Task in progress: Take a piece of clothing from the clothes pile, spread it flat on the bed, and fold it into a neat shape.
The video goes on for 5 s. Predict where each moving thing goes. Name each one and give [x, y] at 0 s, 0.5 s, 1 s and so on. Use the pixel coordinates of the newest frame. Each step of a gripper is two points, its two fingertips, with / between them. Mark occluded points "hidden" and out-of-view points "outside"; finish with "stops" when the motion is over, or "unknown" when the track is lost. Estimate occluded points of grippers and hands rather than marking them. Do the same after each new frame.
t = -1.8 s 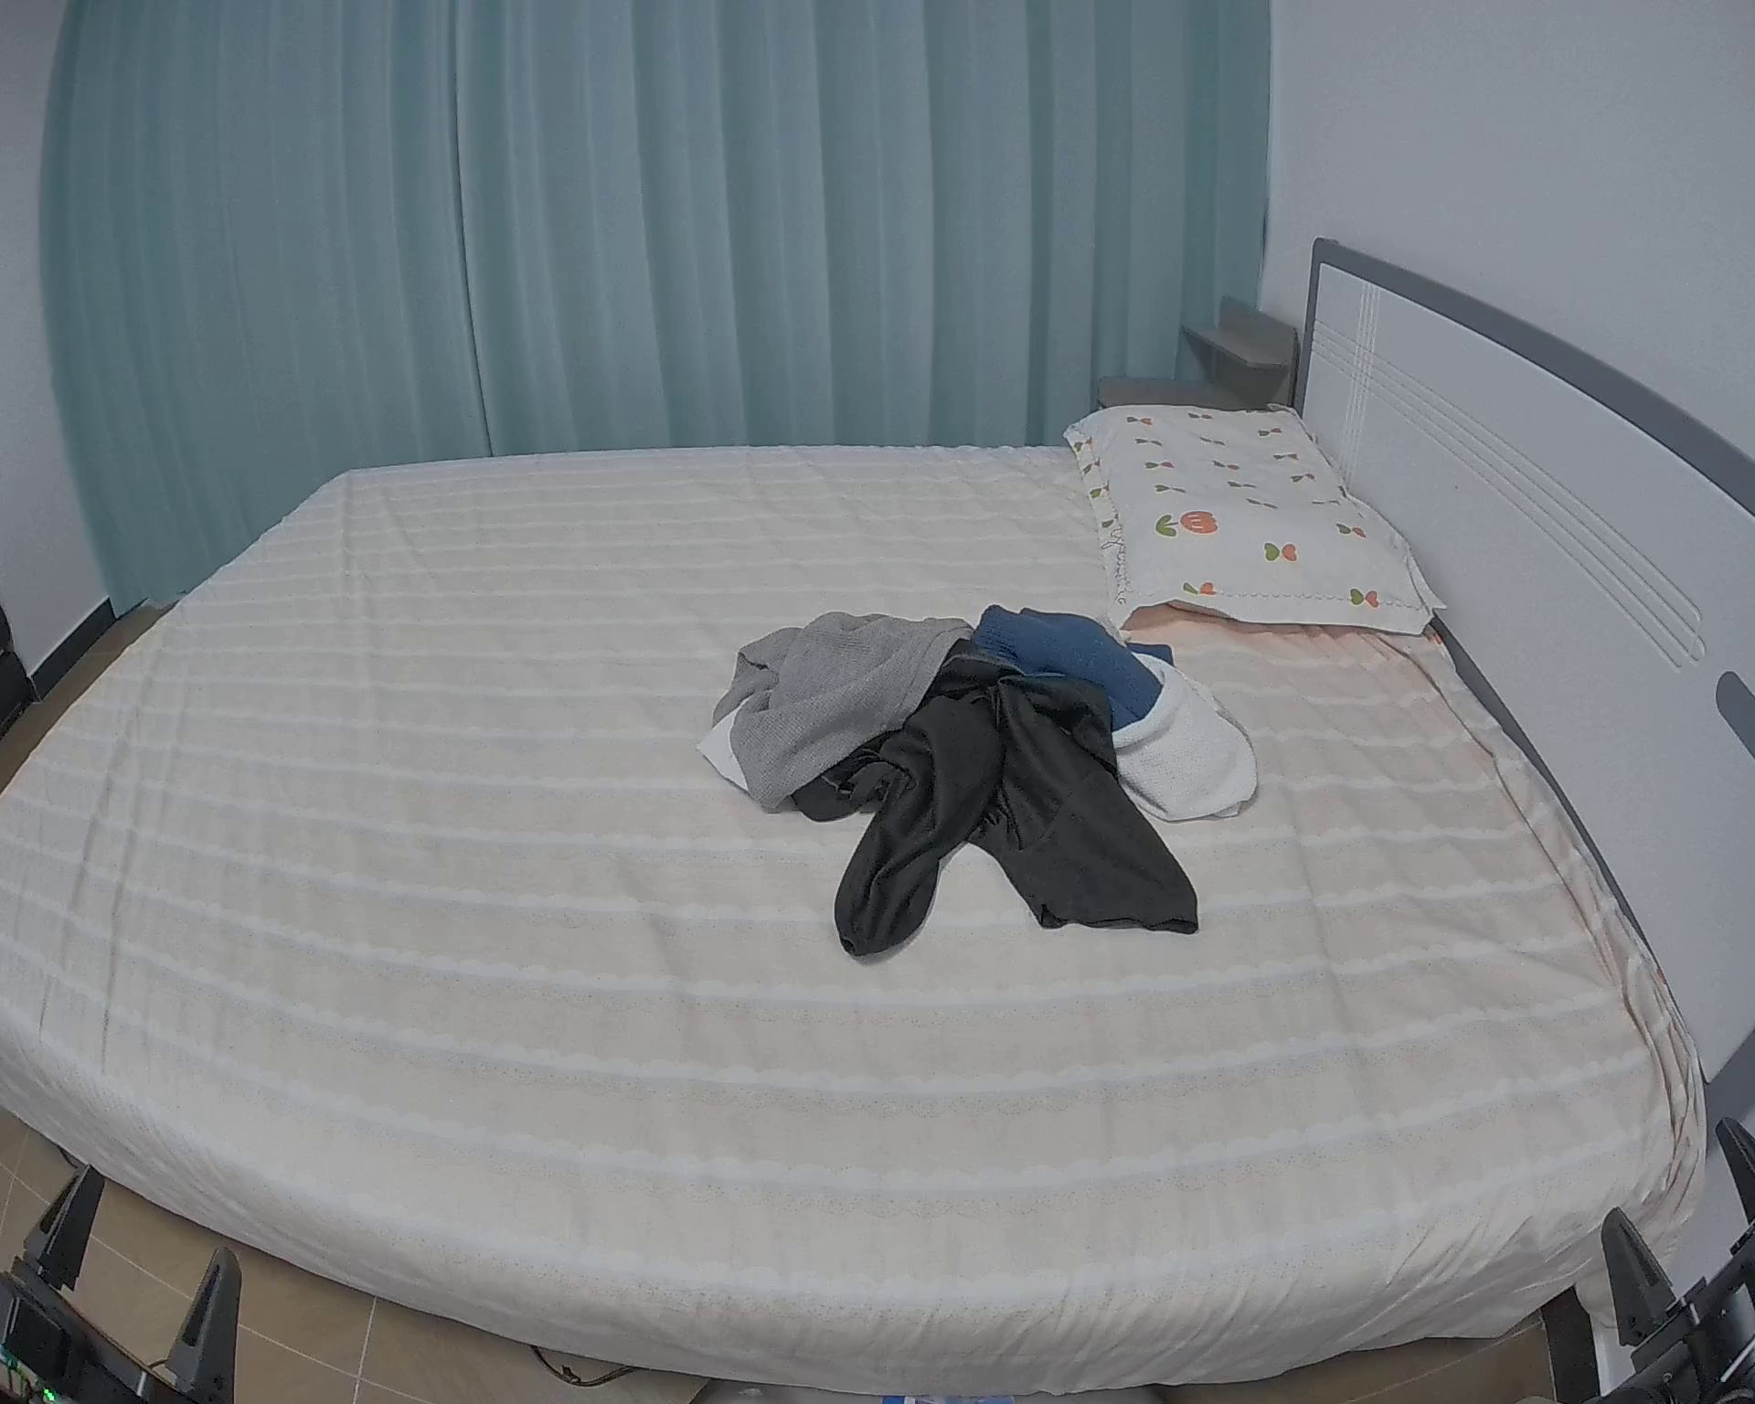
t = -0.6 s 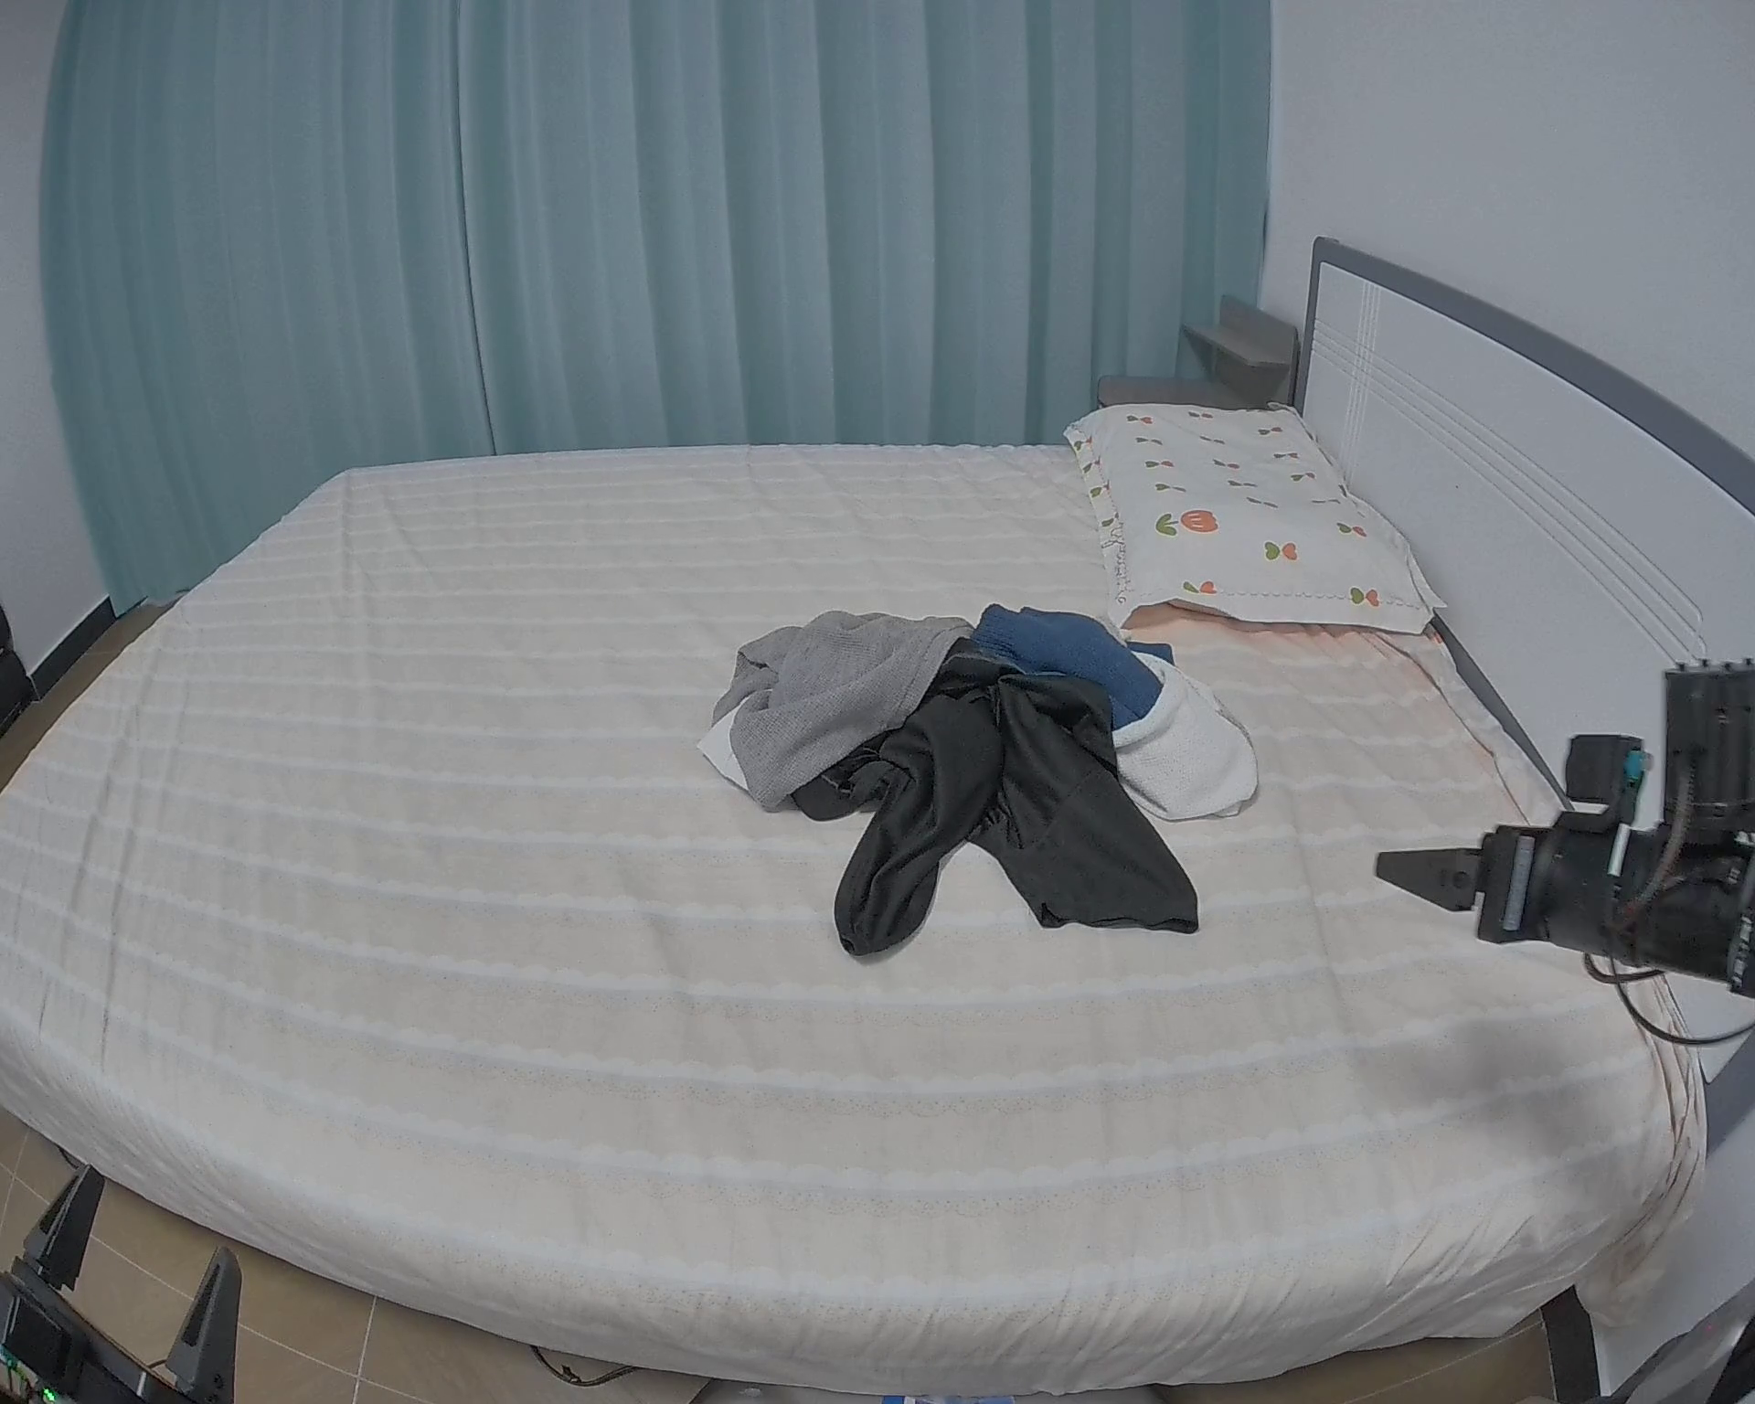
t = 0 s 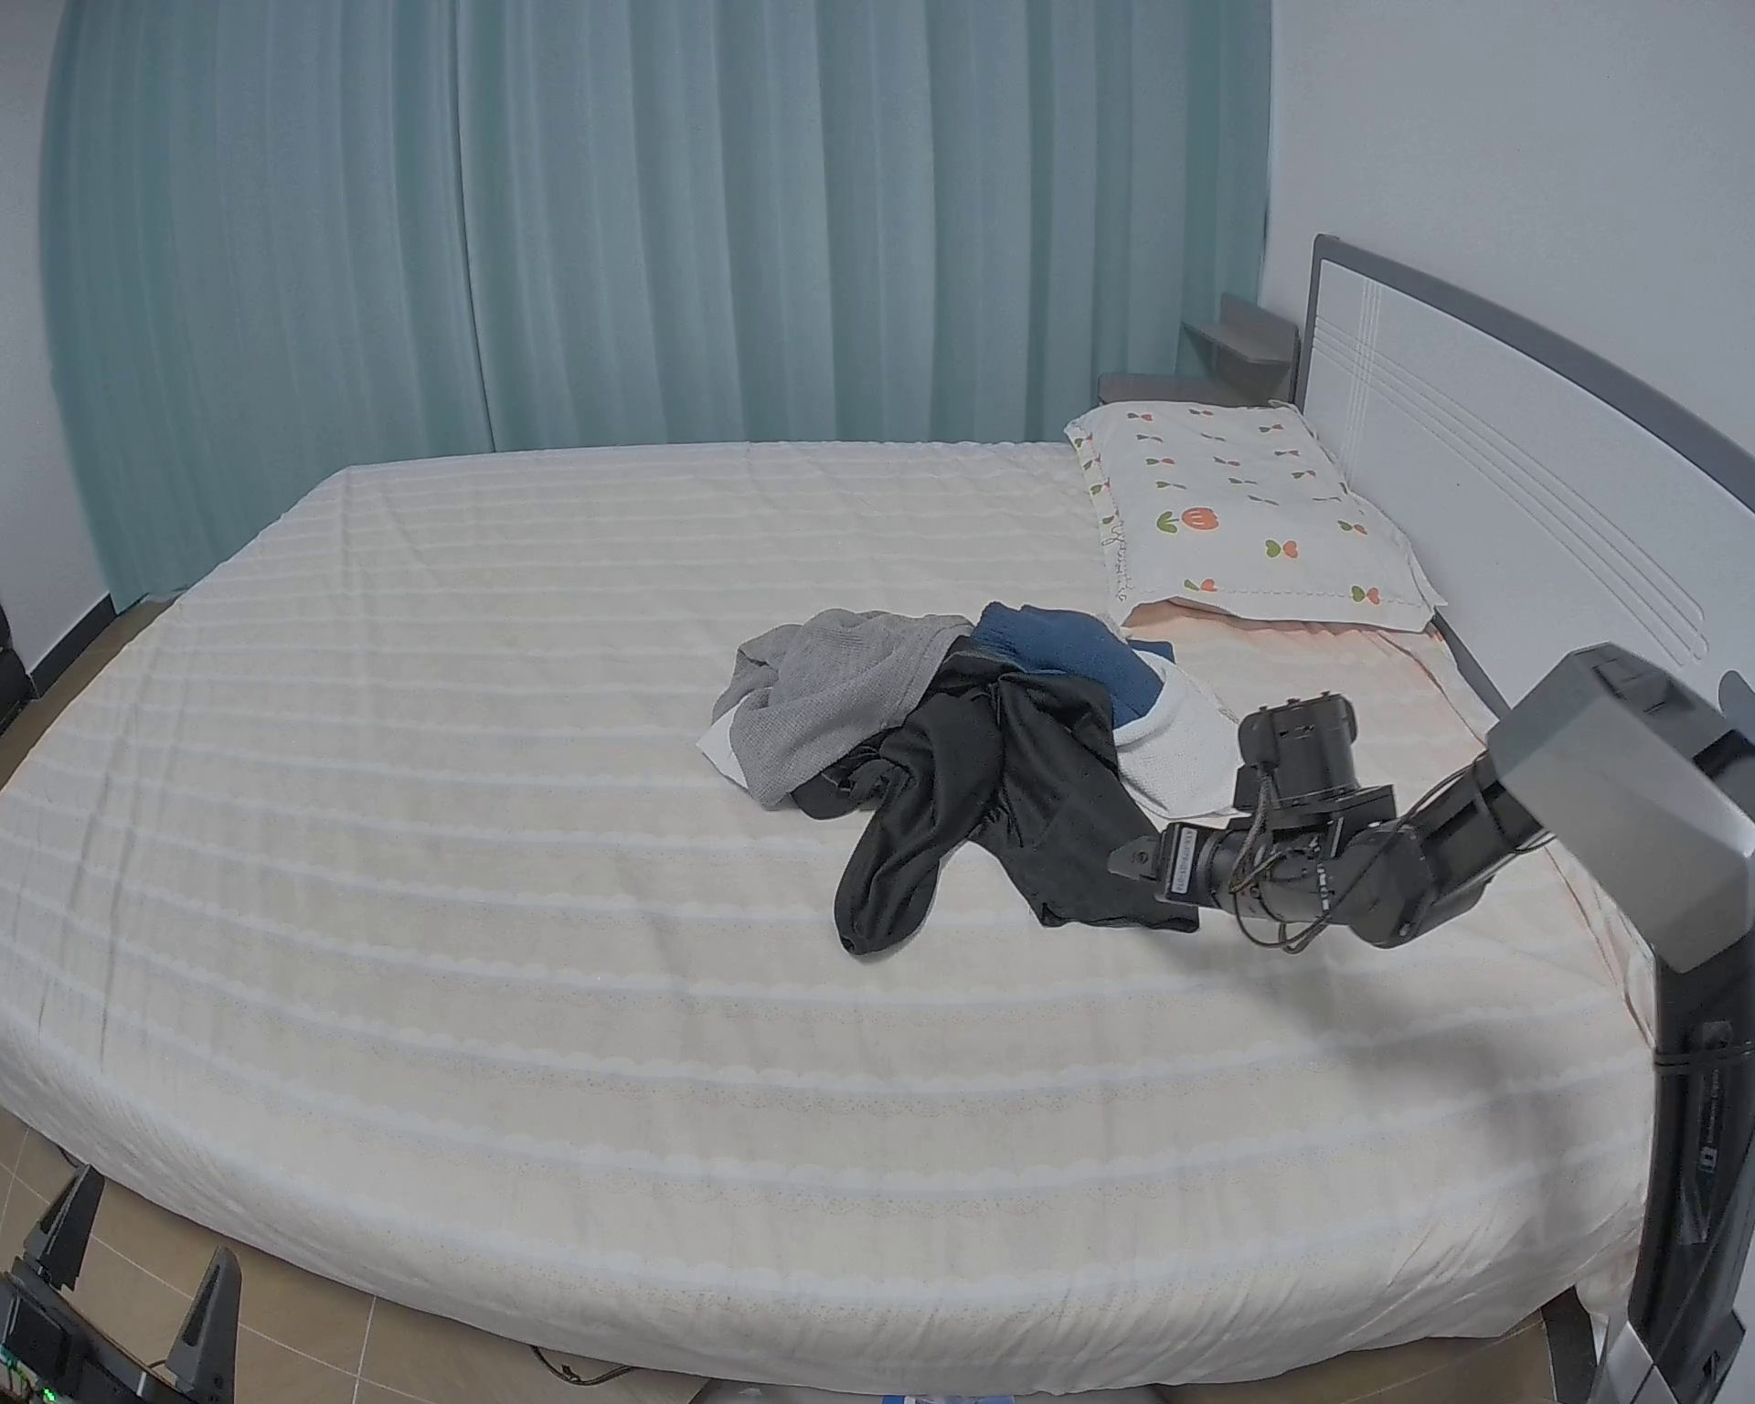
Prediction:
black T-shirt: [1009, 793] [1009, 793] [1009, 793] [1008, 798] [1015, 842] [1053, 924] [1086, 924] [1086, 918] [1092, 914] stops
robot's left gripper: [100, 1174]/[227, 1253] [100, 1173]/[227, 1253] [100, 1173]/[227, 1253] [100, 1173]/[227, 1252] [100, 1174]/[228, 1253] [92, 1166]/[223, 1249] outside/[85, 1053] [207, 932]/[337, 985] [501, 923]/[652, 952] [761, 929]/[905, 954] [832, 941]/[964, 959]
robot's right gripper: [1120, 849]/[1226, 869] [1098, 864]/[1199, 884] [1120, 886]/[1151, 890] [1138, 887]/[1145, 889] [1182, 895]/[1189, 898] [1248, 860]/[1253, 861] [1286, 760]/[1289, 763] [1271, 741]/[1274, 744] [1294, 710]/[1297, 713] [1307, 689]/[1310, 693] [1311, 674]/[1314, 677]

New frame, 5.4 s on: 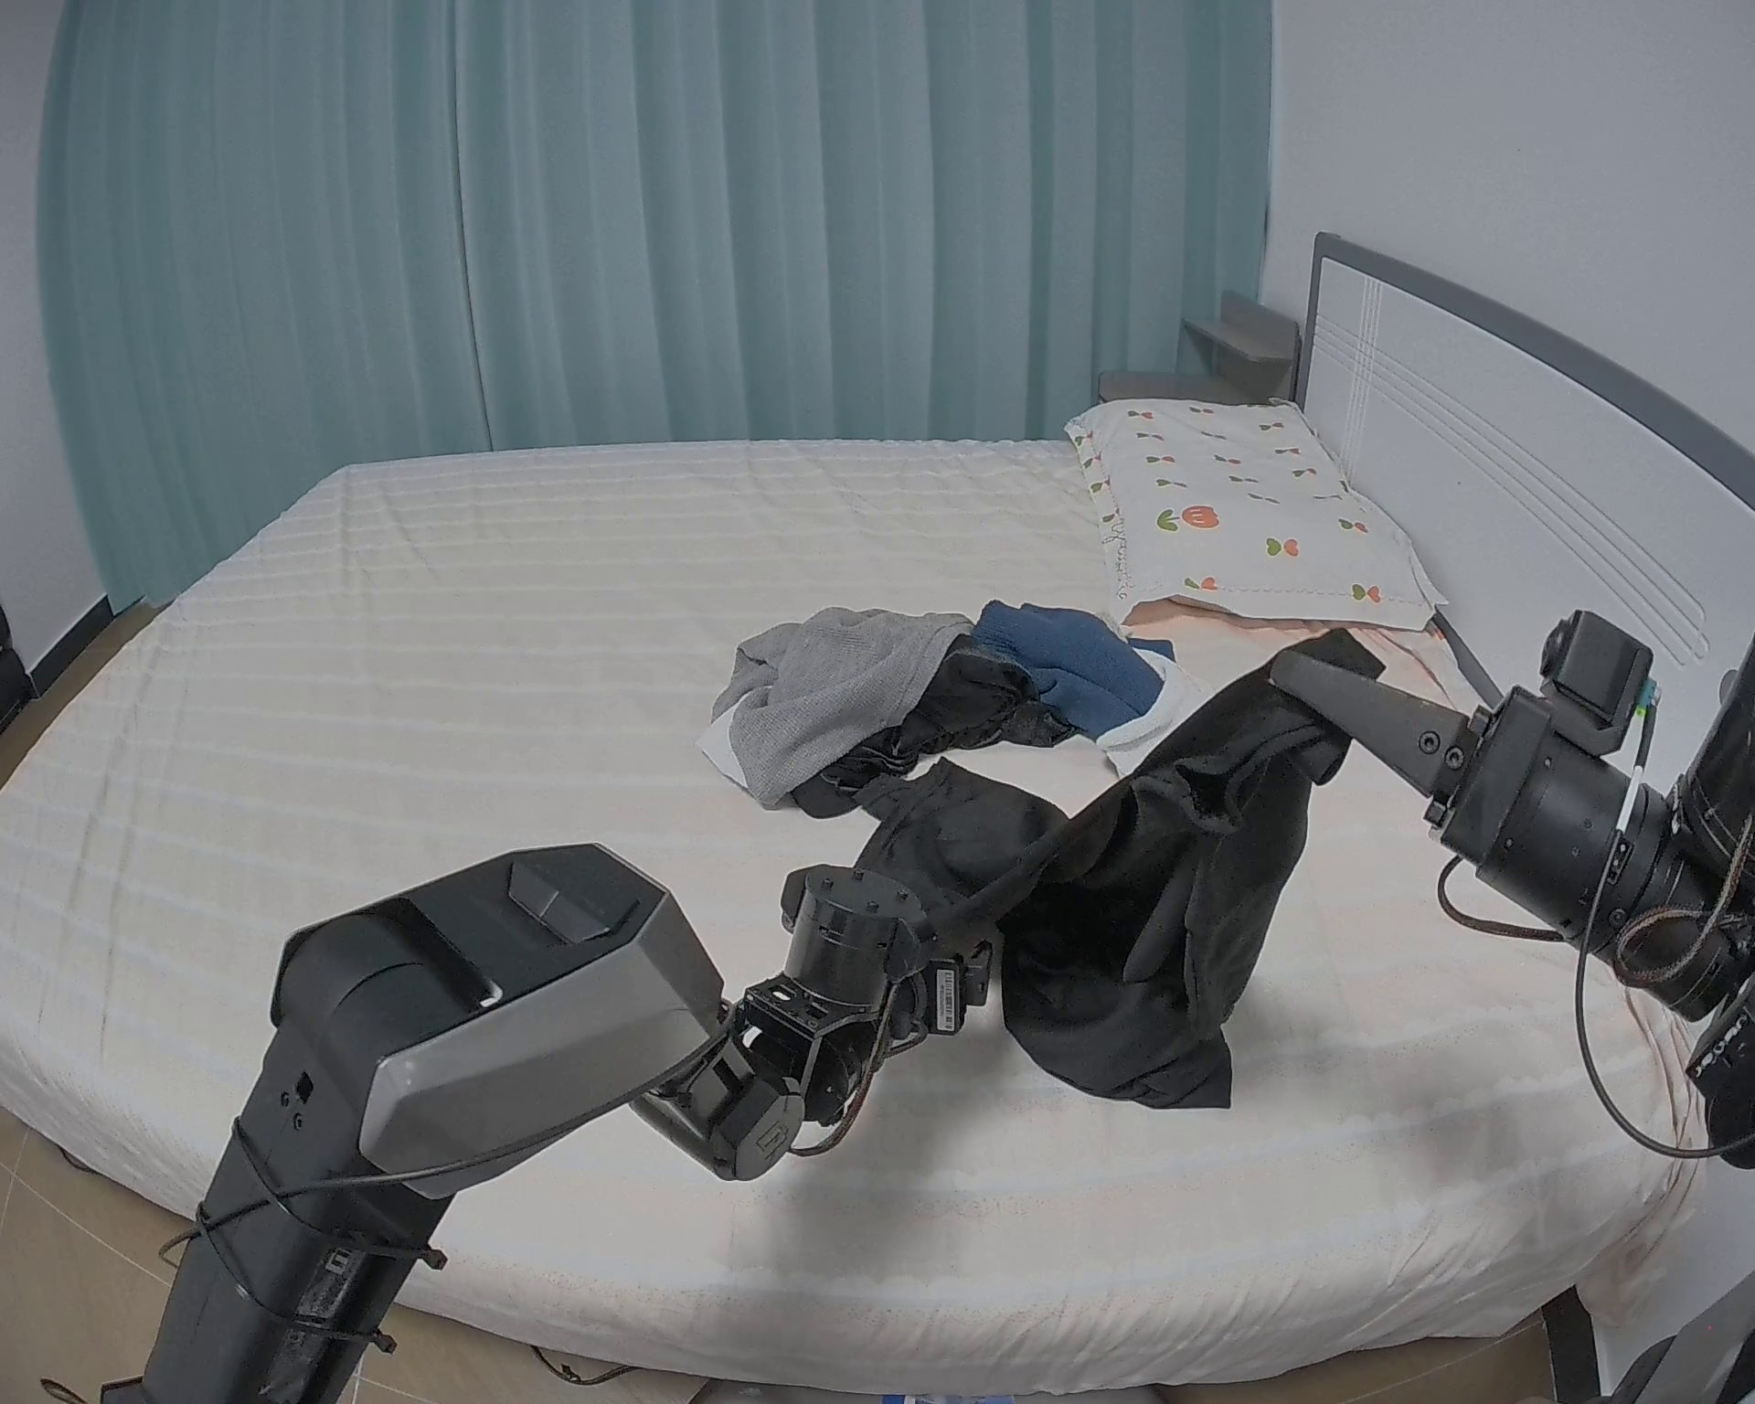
black T-shirt: [1111, 891] [1138, 858] [1089, 935] [1045, 921] [1003, 930] [964, 937] [943, 927] [943, 923] [955, 929] stops
robot's left gripper: [849, 941]/[976, 949] [876, 924]/[900, 923] [832, 871]/[841, 868] [728, 809]/[738, 804] [701, 861]/[710, 855] [660, 932]/[668, 926] [616, 911]/[623, 904] [597, 894]/[604, 887] [592, 887]/[598, 880] [584, 881]/[591, 874] [575, 869]/[582, 862]
robot's right gripper: [1296, 643]/[1299, 647] [1321, 560]/[1323, 565] [1257, 702]/[1261, 706] [1210, 675]/[1216, 679] [1139, 633]/[1145, 638] [1086, 705]/[1093, 709] [1079, 726]/[1086, 729] [1084, 733]/[1091, 736] [1123, 712]/[1130, 716] [1132, 694]/[1139, 698] [1138, 672]/[1146, 677]

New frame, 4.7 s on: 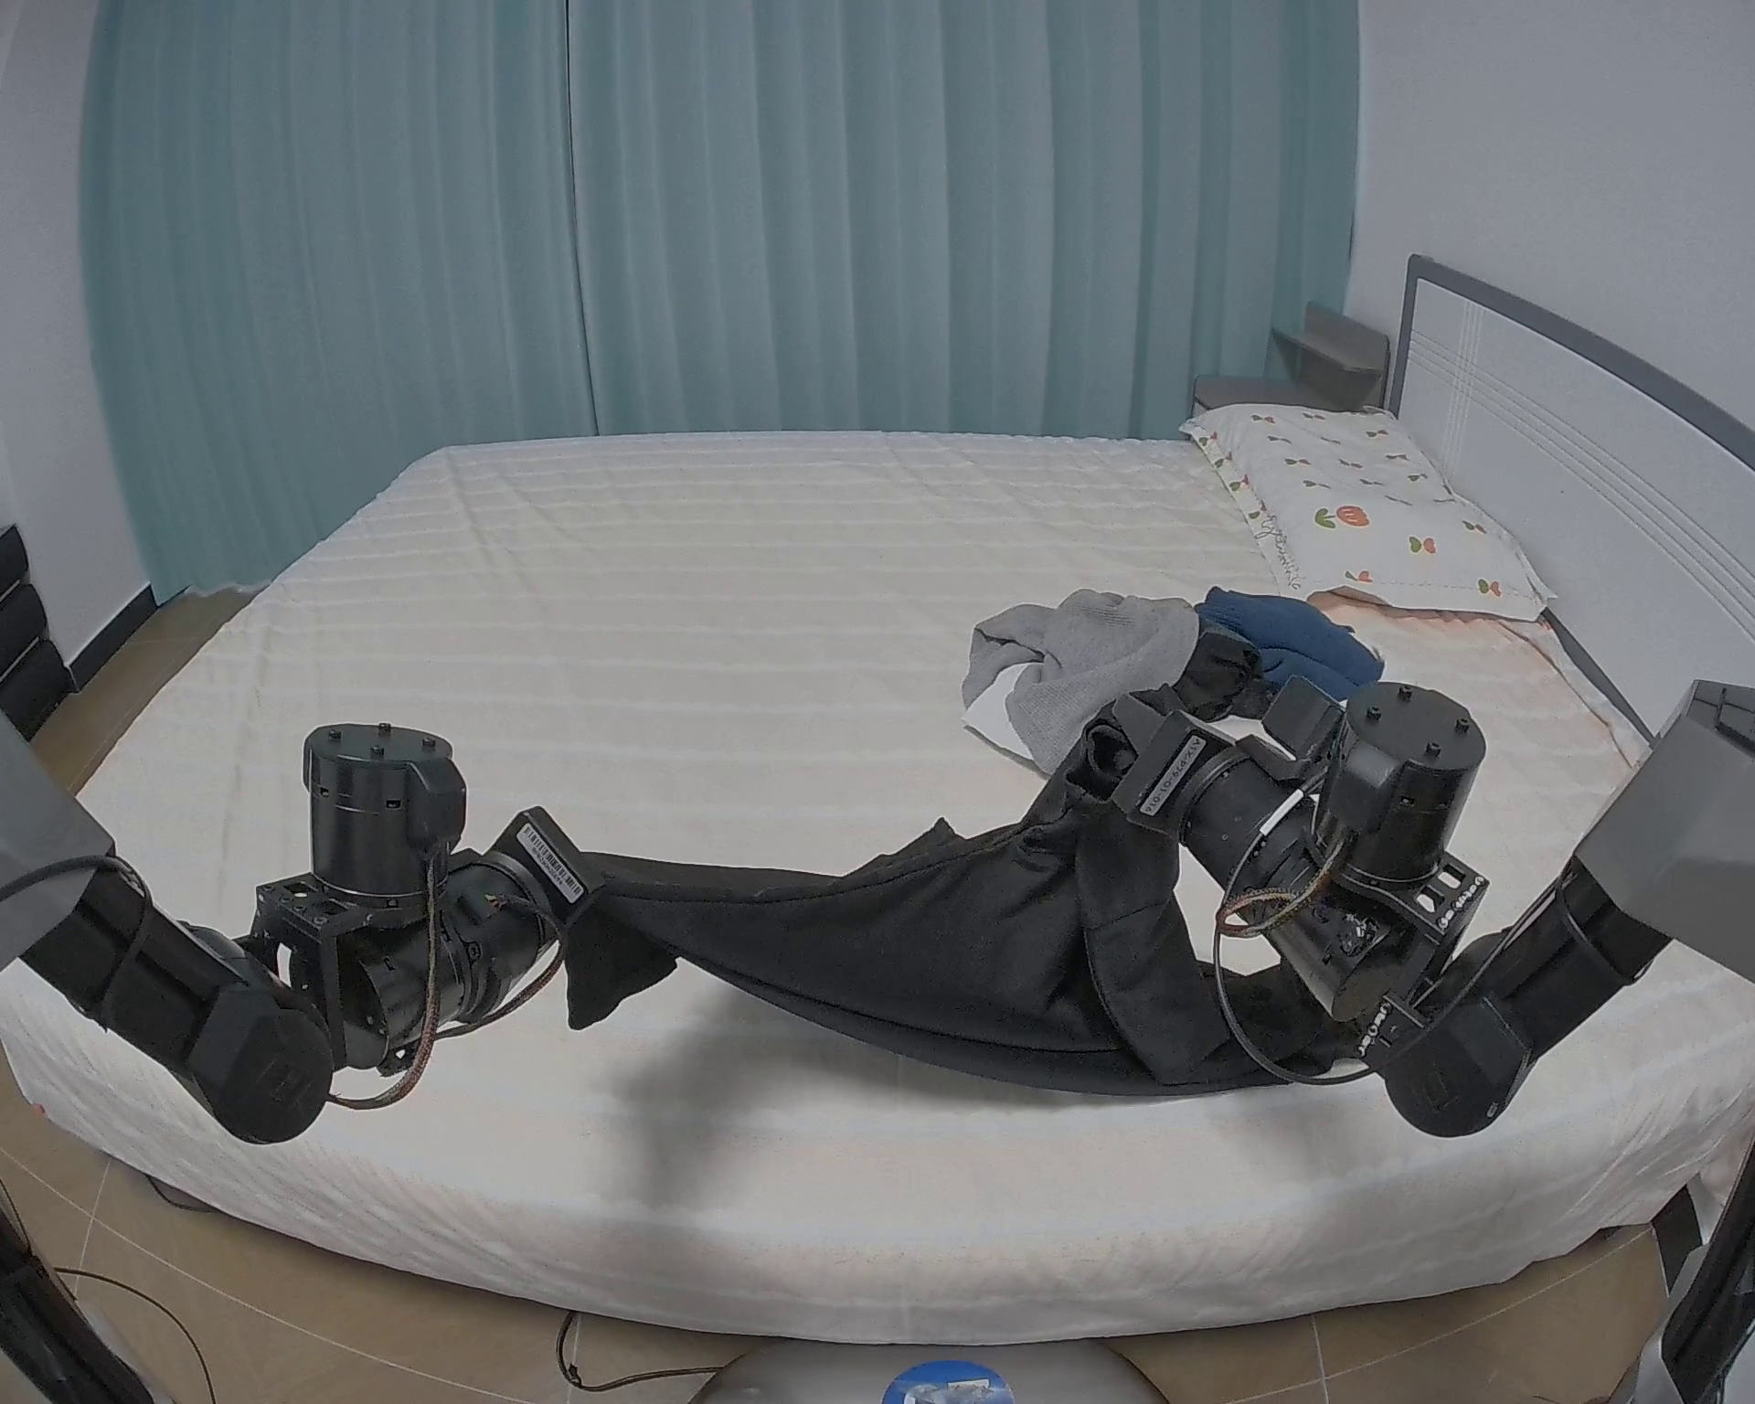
black T-shirt: [960, 935] [957, 931] [954, 927] [953, 927] [964, 933] [991, 900] [981, 887] [971, 874] [949, 904] [939, 984] [932, 1031]
robot's left gripper: [582, 876]/[588, 869] [570, 863]/[576, 856] [564, 858]/[570, 851] [567, 863]/[573, 856] [570, 866]/[577, 859] [538, 810]/[544, 801] [499, 508]/[506, 497] [598, 560]/[604, 551] [688, 687]/[695, 680] [702, 804]/[731, 774] [627, 913]/[709, 839]
robot's right gripper: [1133, 691]/[1140, 695] [1140, 663]/[1148, 667] [1151, 652]/[1159, 657] [1166, 677]/[1173, 681] [1247, 727]/[1254, 731] [1401, 552]/[1407, 560] [1551, 81]/[1556, 94] [1376, 227]/[1383, 236] [1224, 466]/[1231, 472] [1130, 656]/[1199, 697] [1183, 762]/[1268, 811]

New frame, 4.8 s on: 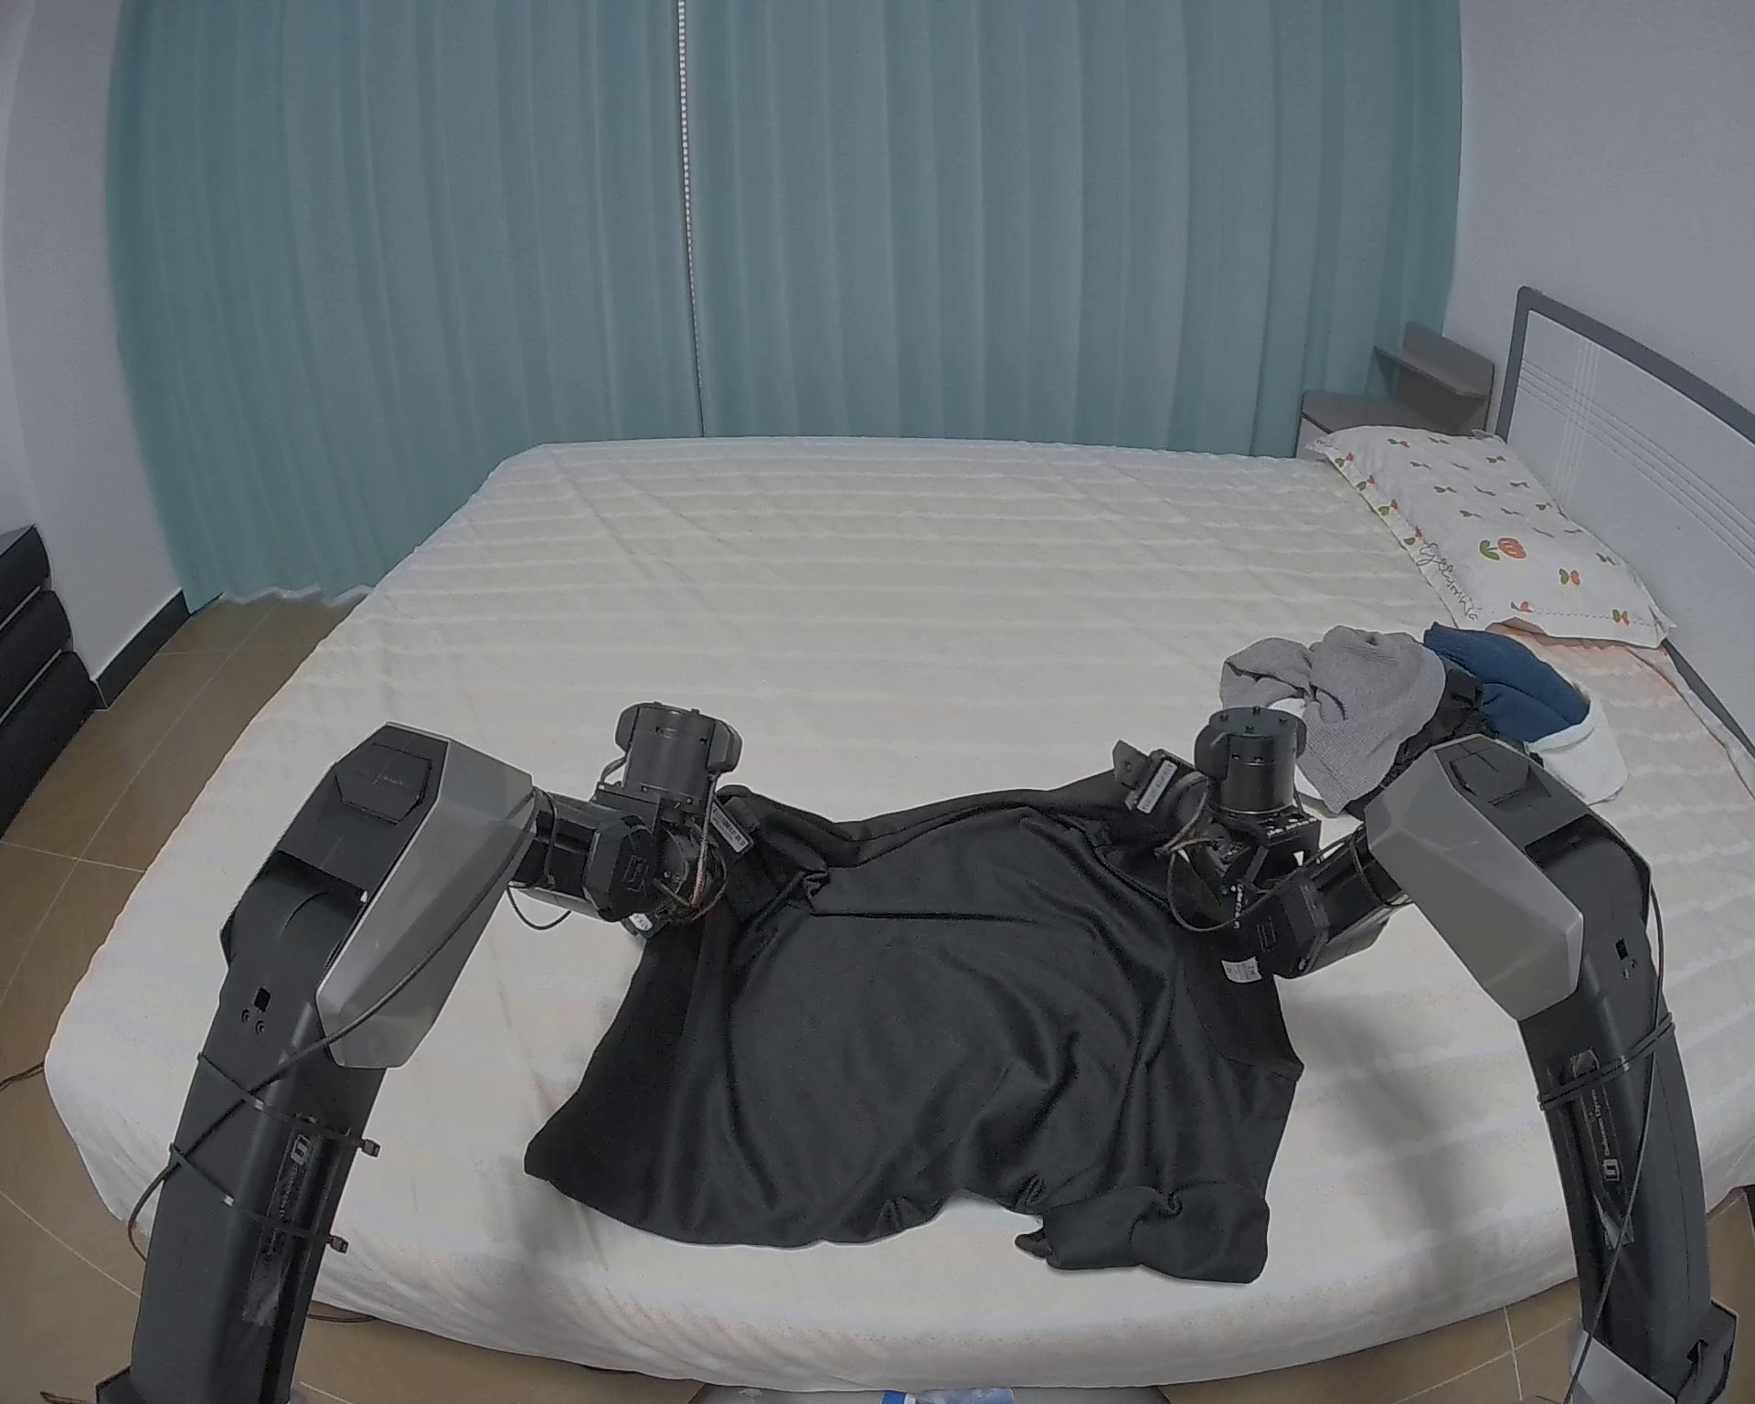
black T-shirt: [932, 1031] [932, 1031] [930, 1020] [927, 1006] [933, 964] [935, 954] [935, 954] [935, 954] [935, 954] [929, 946] [921, 935]
robot's left gripper: [655, 904]/[738, 831] [603, 902]/[683, 821] [582, 948]/[662, 860] [569, 1056]/[656, 969] [533, 1105]/[624, 1026] [543, 1090]/[629, 1011] [581, 1051]/[598, 1036] [568, 1045]/[573, 1040] [567, 1058]/[572, 1053] [556, 1051]/[561, 1046] [548, 1048]/[552, 1042]
robot's right gripper: [1140, 736]/[1228, 785] [1213, 786]/[1295, 839] [1239, 892]/[1320, 949] [1255, 983]/[1333, 1032] [1232, 1046]/[1313, 1089] [1213, 1063]/[1296, 1102] [1200, 1068]/[1285, 1104] [1176, 1066]/[1259, 1099] [1212, 1071]/[1221, 1074] [1236, 982]/[1241, 986] [1222, 862]/[1227, 866]

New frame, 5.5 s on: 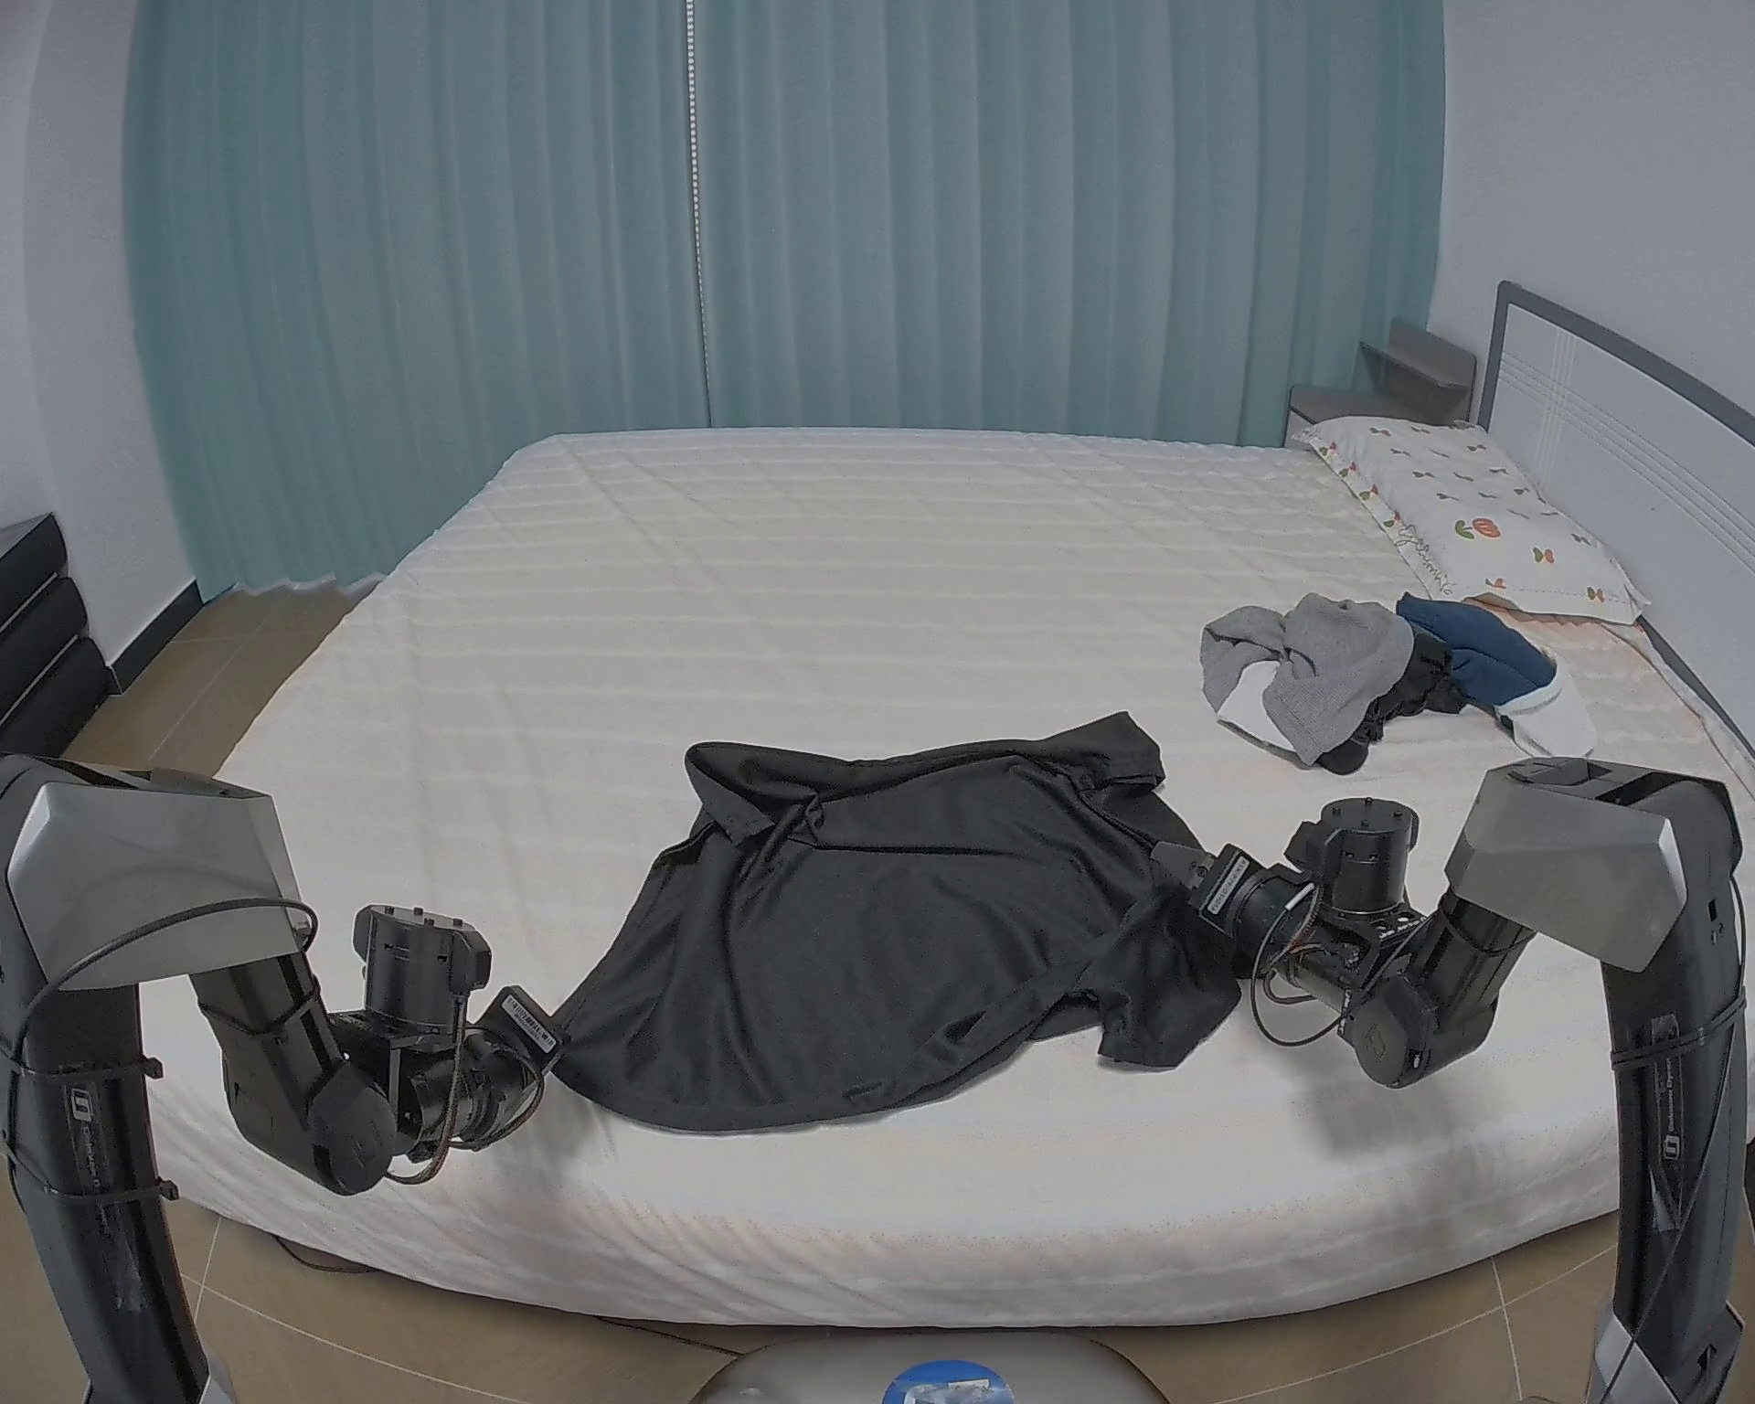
black T-shirt: [913, 924] [913, 924] [913, 924] [913, 924] [922, 937] [937, 958] [944, 973] [938, 980] stops
robot's left gripper: [549, 1054]/[554, 1049] [549, 1056]/[554, 1050] [549, 1056]/[554, 1051] [550, 1056]/[555, 1050] [545, 1062]/[549, 1056] [508, 1112]/[514, 1108] [482, 1155]/[488, 1152] [464, 1169]/[507, 1153] [435, 1156]/[542, 1109] [467, 1136]/[564, 1073] [472, 1134]/[569, 1070]
robot's right gripper: [1169, 836]/[1223, 877] [1217, 852]/[1285, 909] [1200, 977]/[1279, 1021] [1200, 989]/[1232, 1005] [1243, 1023]/[1248, 1025] [1307, 1065]/[1313, 1066] [1368, 1144]/[1374, 1141] [1331, 1124]/[1353, 1116] [1239, 1007]/[1341, 1023] [1242, 955]/[1325, 1009] [1268, 966]/[1279, 974]

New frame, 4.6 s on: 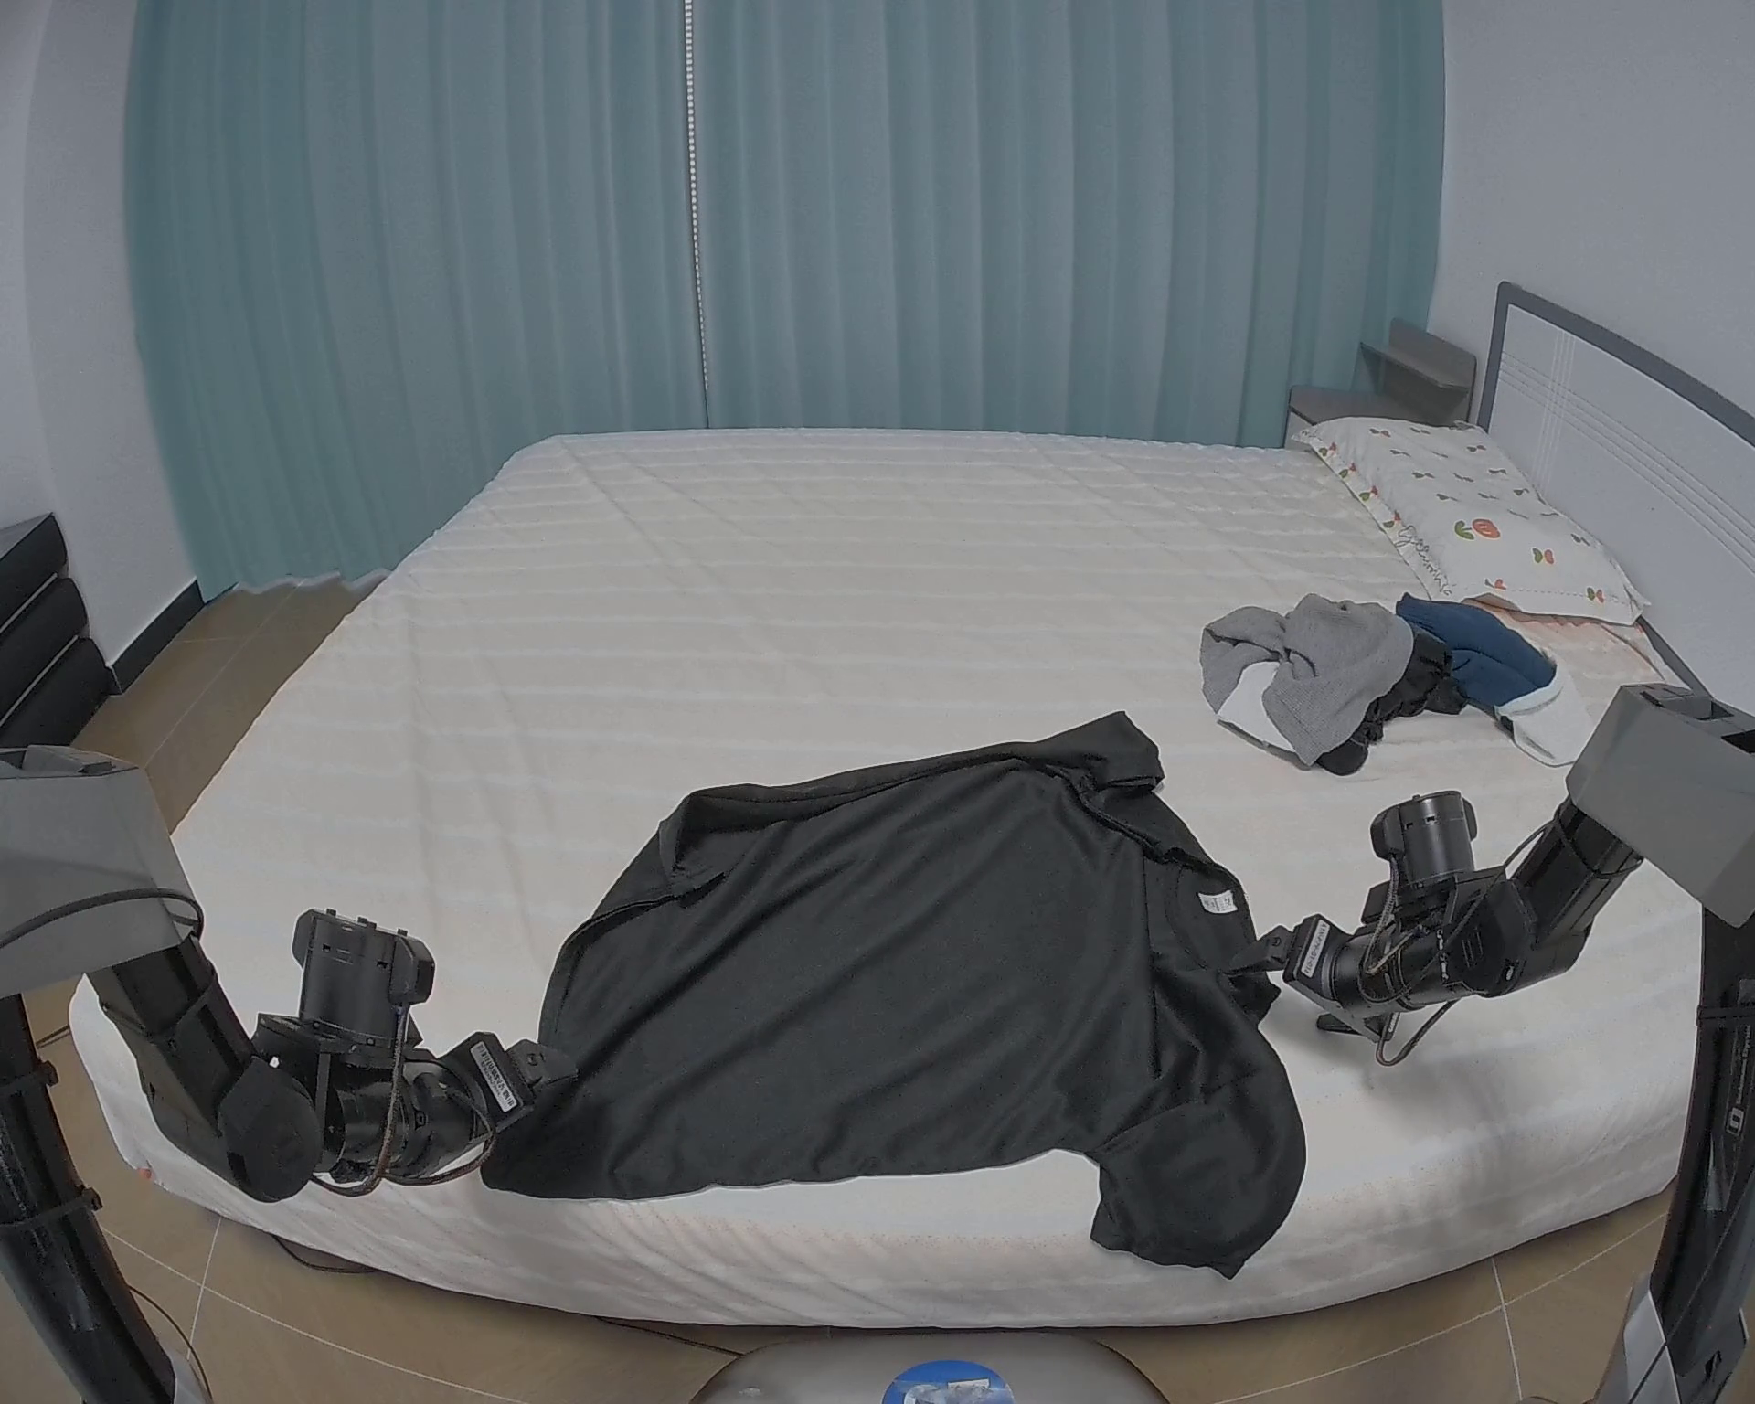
black T-shirt: [930, 990] [930, 990] [932, 990] [932, 990] [932, 990] [935, 990] [951, 991] [967, 992] [974, 1008] [978, 1027] [982, 1042]
robot's left gripper: [470, 1134]/[567, 1071] [472, 1134]/[569, 1071] [473, 1139]/[570, 1076] [473, 1138]/[570, 1076] [474, 1109]/[563, 1034] [469, 1103]/[556, 1026] [474, 1097]/[555, 1013] [473, 1091]/[551, 1004] [474, 1097]/[553, 1010] [492, 1112]/[574, 1024] [528, 1020]/[622, 937]
robot's right gripper: [1238, 956]/[1321, 1011] [1275, 966]/[1279, 969] [1324, 927]/[1328, 930] [1347, 916]/[1353, 920] [1295, 891]/[1368, 951] [1292, 891]/[1365, 951] [1283, 895]/[1357, 954] [1274, 890]/[1349, 948] [1261, 858]/[1338, 921] [1307, 965]/[1375, 1037] [1322, 999]/[1376, 1084]

